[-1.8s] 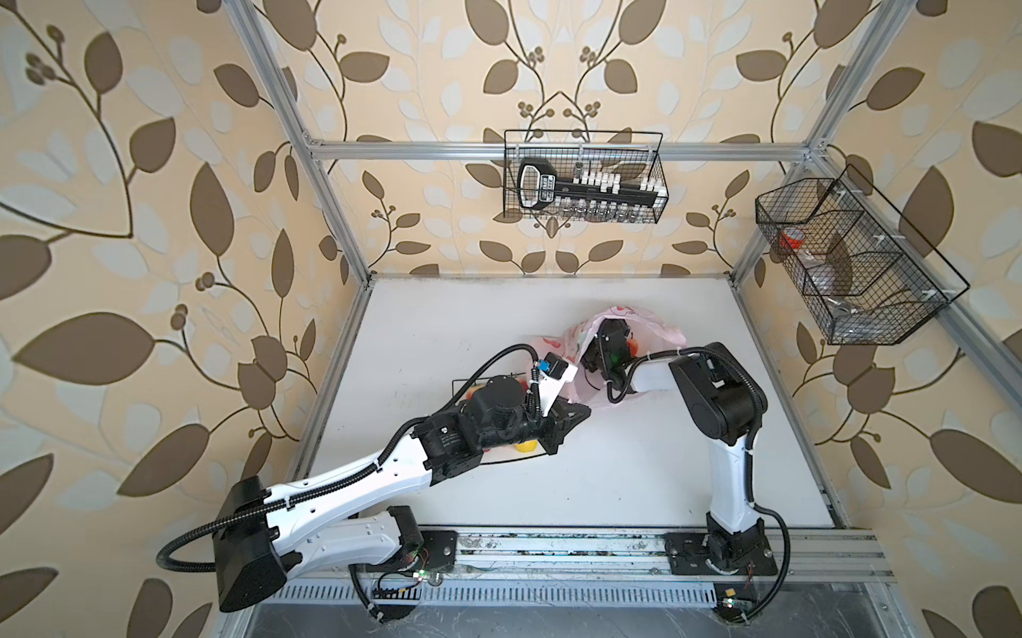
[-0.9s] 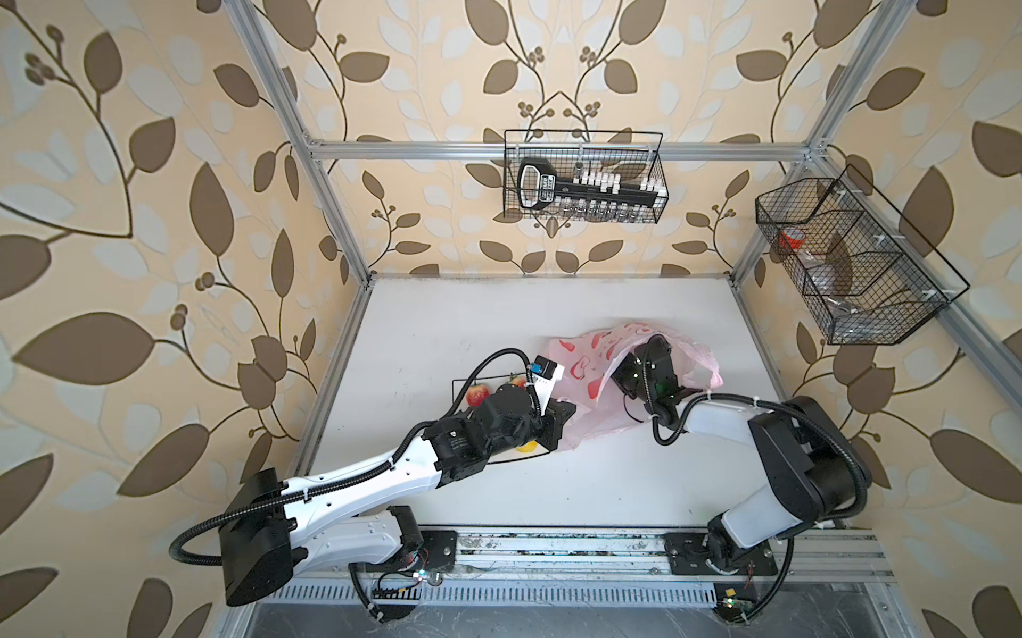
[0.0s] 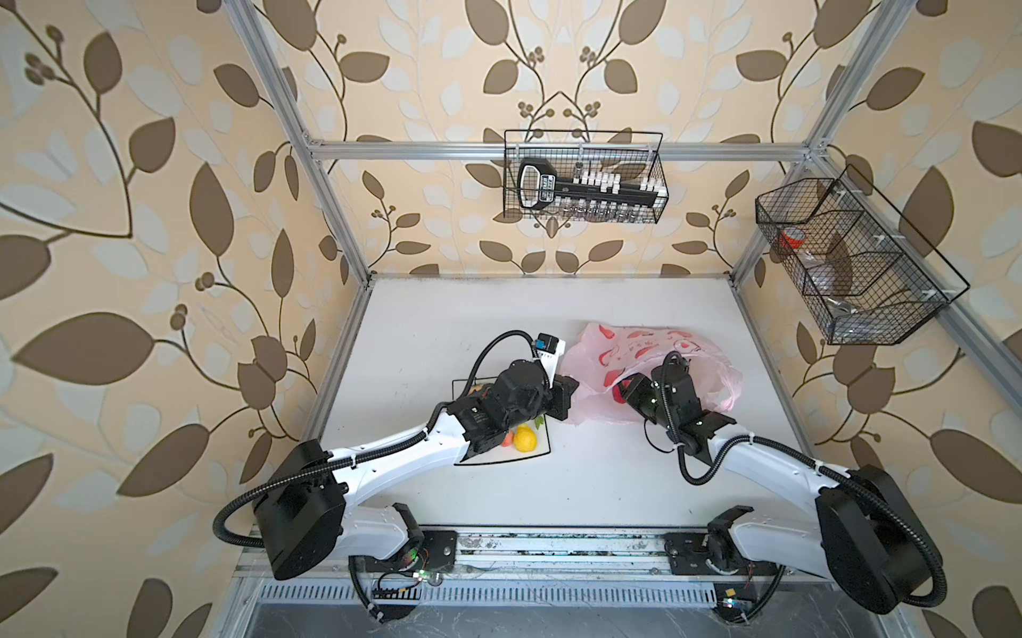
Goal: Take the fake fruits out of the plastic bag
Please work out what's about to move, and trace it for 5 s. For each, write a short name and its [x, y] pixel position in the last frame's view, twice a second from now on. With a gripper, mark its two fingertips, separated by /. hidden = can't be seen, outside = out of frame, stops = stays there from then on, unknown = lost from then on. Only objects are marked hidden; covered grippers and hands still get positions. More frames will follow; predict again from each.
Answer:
red and yellow fake apple: [624, 391] [628, 394] [626, 403] [616, 387] [607, 370] hidden hidden hidden [521, 389] stops
robot's left gripper: [576, 381]/[578, 382] [579, 369]/[581, 370] [576, 363]/[578, 363] [563, 371]/[595, 383] [509, 362]/[548, 372] [417, 398]/[458, 384] [405, 409]/[445, 392] [413, 407]/[454, 395] [447, 388]/[491, 394] [525, 401]/[557, 422] [567, 429]/[591, 466]
robot's right gripper: [620, 380]/[631, 389] [622, 385]/[633, 394] [621, 402]/[632, 408] [616, 393]/[627, 395] [600, 371]/[612, 369] [513, 388]/[528, 381] [489, 392]/[504, 386] [491, 400]/[510, 392] [497, 378]/[522, 368] [587, 400]/[611, 394] [638, 400]/[661, 399]

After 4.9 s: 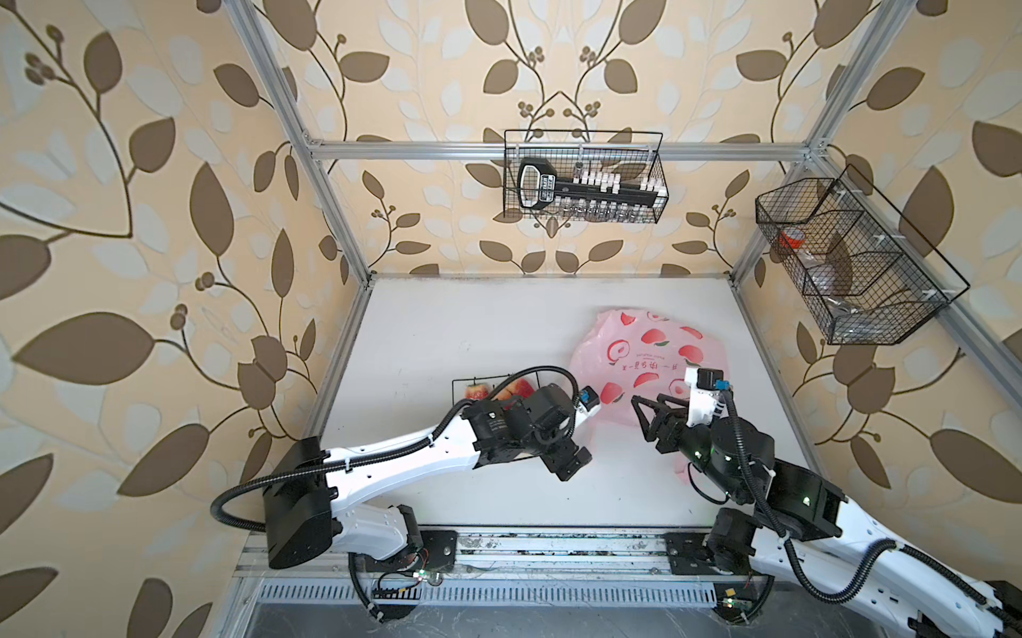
robot's left gripper: [562, 424]/[588, 460] [576, 434]/[589, 467] [573, 430]/[583, 458] [579, 437]/[581, 443] [596, 418]/[598, 420] [599, 404]/[601, 405] [597, 391]/[599, 391] [583, 389]/[585, 390] [580, 389]/[581, 389] [585, 398]/[587, 399] [590, 406]/[591, 406]
robot's right gripper: [633, 399]/[656, 398] [646, 404]/[670, 404] [649, 406]/[674, 406] [651, 406]/[676, 407] [645, 405]/[672, 405] [630, 403]/[650, 402] [616, 413]/[632, 407] [618, 414]/[631, 398] [638, 403]/[648, 389] [653, 394]/[669, 378] [649, 383]/[673, 375]

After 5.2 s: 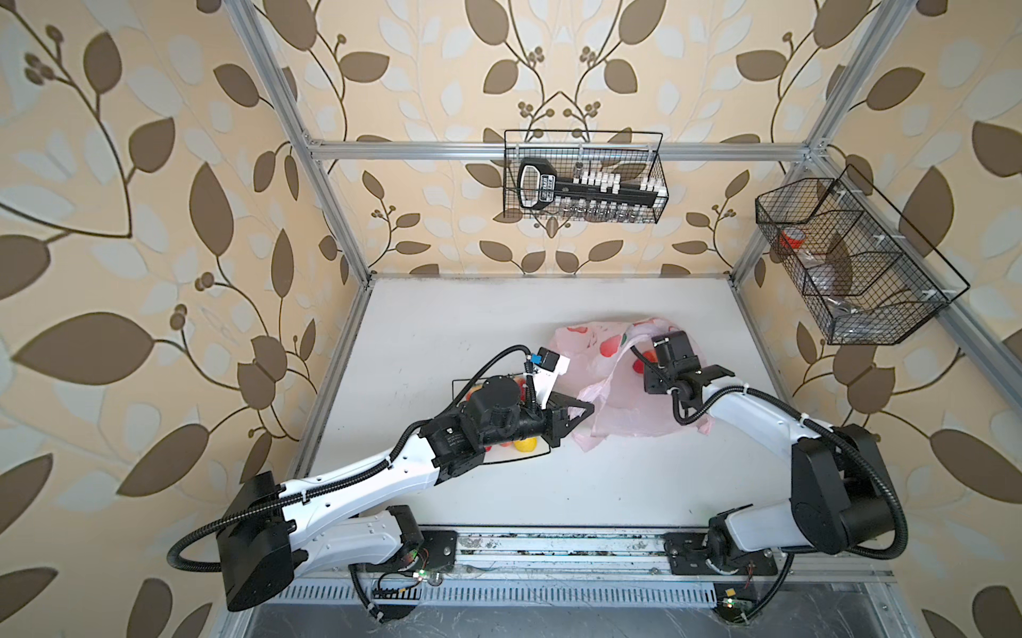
pink plastic bag: [628, 380] [641, 374] [650, 383] [649, 386] [642, 381] [644, 374] [654, 362] [659, 351] [671, 338] [671, 343] [671, 348]
red fake apple: [644, 362] hidden hidden hidden hidden hidden hidden [655, 378] [647, 391] [613, 391] [579, 391]
robot's left gripper: [592, 408]/[593, 409] [606, 419]/[607, 420] [616, 433]/[618, 434] [630, 447]/[631, 449] [635, 444]/[636, 445] [632, 441]/[633, 442] [607, 410]/[608, 410] [596, 388]/[598, 388] [600, 379]/[602, 379] [592, 383]/[611, 385] [533, 367]/[568, 370]
robot's right gripper: [649, 375]/[675, 375] [656, 364]/[674, 379] [658, 354]/[671, 375] [656, 359]/[673, 380] [648, 353]/[670, 368] [652, 356]/[668, 366] [654, 365]/[668, 376] [643, 368]/[655, 377] [635, 385]/[644, 392] [625, 397]/[632, 399] [584, 393]/[592, 388]

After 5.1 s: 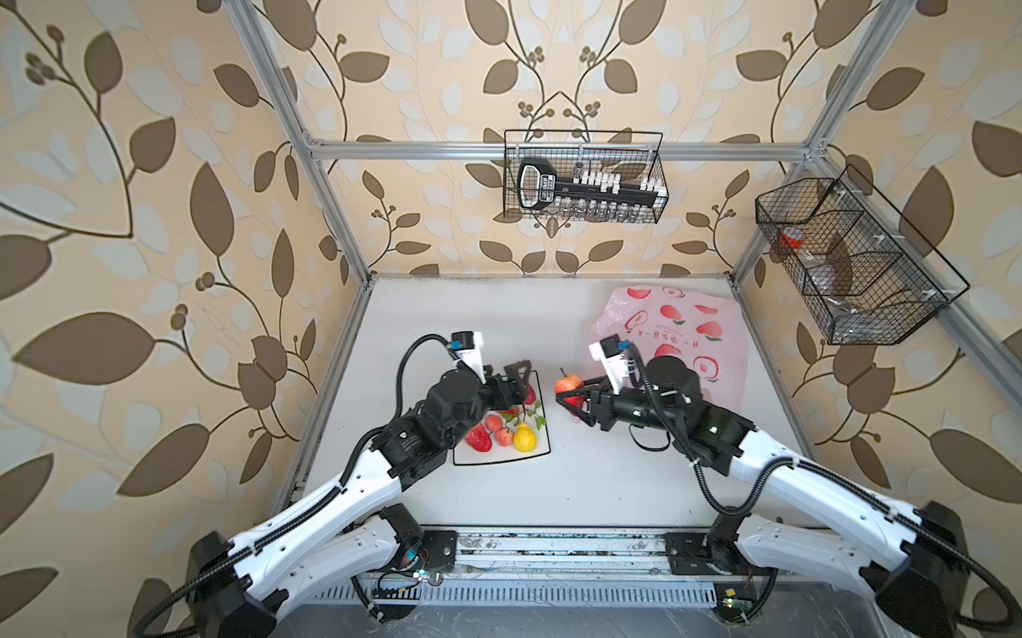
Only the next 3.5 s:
red fake apple: [570, 391] [507, 411] stops
robot's left gripper: [493, 367]/[529, 364] [419, 392]/[457, 377] [408, 399]/[447, 383] [408, 400]/[447, 384] [413, 401]/[453, 386] [394, 403]/[438, 384] [377, 405]/[420, 387] [383, 390]/[425, 378]
robot's right gripper: [559, 397]/[569, 389] [499, 422]/[514, 409] [498, 414]/[513, 401] [495, 420]/[517, 401] [519, 381]/[548, 361] [686, 367]/[726, 382] [678, 359]/[718, 368] [679, 364]/[719, 373]

